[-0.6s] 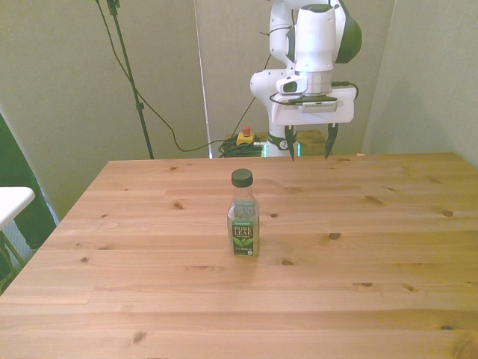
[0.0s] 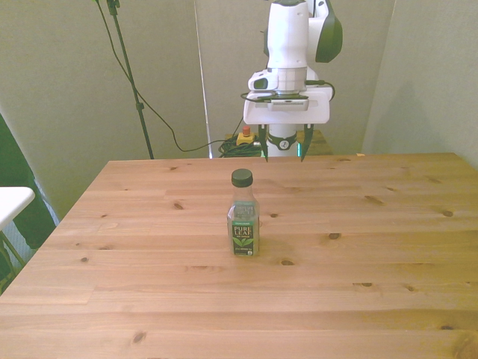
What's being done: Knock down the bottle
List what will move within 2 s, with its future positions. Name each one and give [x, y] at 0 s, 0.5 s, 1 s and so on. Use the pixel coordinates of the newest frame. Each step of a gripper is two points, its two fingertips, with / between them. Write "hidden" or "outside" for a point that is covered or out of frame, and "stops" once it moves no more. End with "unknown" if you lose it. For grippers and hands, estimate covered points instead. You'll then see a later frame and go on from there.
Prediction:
clear Pure Leaf bottle with dark cap: [243, 218] [243, 218] [243, 219] [243, 221] [243, 263]
robot gripper: [267, 162]/[302, 162] [242, 164]/[265, 165] [235, 171]/[248, 172] [241, 180]/[244, 180] [231, 213]/[234, 213]

